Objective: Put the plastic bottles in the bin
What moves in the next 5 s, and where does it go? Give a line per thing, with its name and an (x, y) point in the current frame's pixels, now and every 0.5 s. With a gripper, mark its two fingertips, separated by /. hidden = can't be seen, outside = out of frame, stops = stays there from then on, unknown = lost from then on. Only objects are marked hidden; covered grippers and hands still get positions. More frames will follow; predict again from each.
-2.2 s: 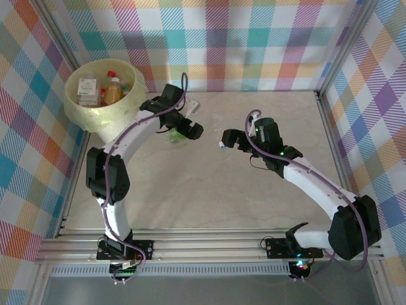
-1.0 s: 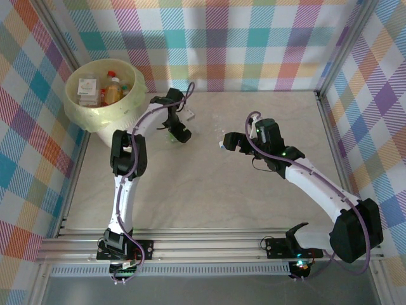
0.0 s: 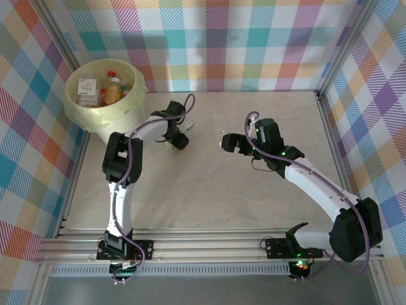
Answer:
green-label plastic bottle: (174, 138) (172, 130) (164, 119) (136, 98) (107, 77) hidden (109, 92) (110, 90) hidden (110, 90) (110, 90)
clear plastic bottle with white cap: (219, 130) (219, 130) (219, 130) (219, 130) (219, 130) (219, 130) (220, 130) (222, 132) (226, 137) (222, 133) (211, 127)
robot's left gripper: (175, 138)/(183, 145) (172, 134)/(181, 138) (167, 124)/(177, 125) (152, 112)/(163, 112) (103, 76)/(117, 73) (99, 78)/(111, 75) (99, 88)/(116, 86) (86, 82)/(112, 75) (115, 86)/(137, 76) (161, 103)/(178, 94) (183, 114)/(197, 106)
robot's right gripper: (224, 140)/(243, 143) (218, 142)/(235, 143) (212, 136)/(230, 138) (213, 137)/(232, 139) (212, 135)/(229, 135) (213, 137)/(229, 136) (214, 136)/(225, 135) (216, 138)/(227, 138) (221, 144)/(233, 144) (216, 141)/(226, 140) (201, 134)/(209, 132)

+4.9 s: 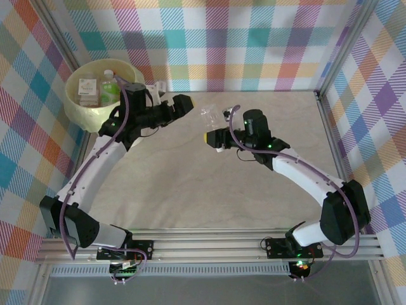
clear plastic bottle with white cap: (213, 126) (200, 128) (195, 129) (184, 123) (159, 108) (128, 85) (118, 73) (120, 80) (124, 80) stops
robot's left gripper: (180, 113)/(194, 104) (184, 115)/(199, 106) (188, 116)/(199, 110) (180, 115)/(191, 110) (150, 93)/(162, 88) (111, 67)/(126, 62) (96, 52)/(111, 47) (106, 67)/(120, 64) (102, 70)/(123, 62) (111, 65)/(130, 52) (117, 72)/(136, 62)
robot's right gripper: (205, 136)/(213, 134) (191, 135)/(197, 133) (185, 138)/(191, 135) (187, 139)/(201, 131) (200, 132)/(219, 123) (211, 127)/(234, 122) (213, 131)/(235, 125) (213, 132)/(236, 127) (214, 134)/(237, 129) (214, 135)/(237, 130) (227, 128)/(251, 127)

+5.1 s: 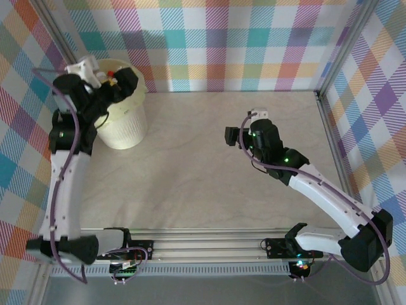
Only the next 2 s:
robot's left gripper: (112, 80)/(132, 71) (94, 142)/(116, 127) (105, 167)/(125, 157) (121, 156)/(142, 151) (124, 155)/(145, 151)
robot's right gripper: (231, 127)/(256, 127) (268, 134)/(293, 138) (272, 148)/(293, 150) (270, 149)/(291, 150) (267, 147)/(288, 147)

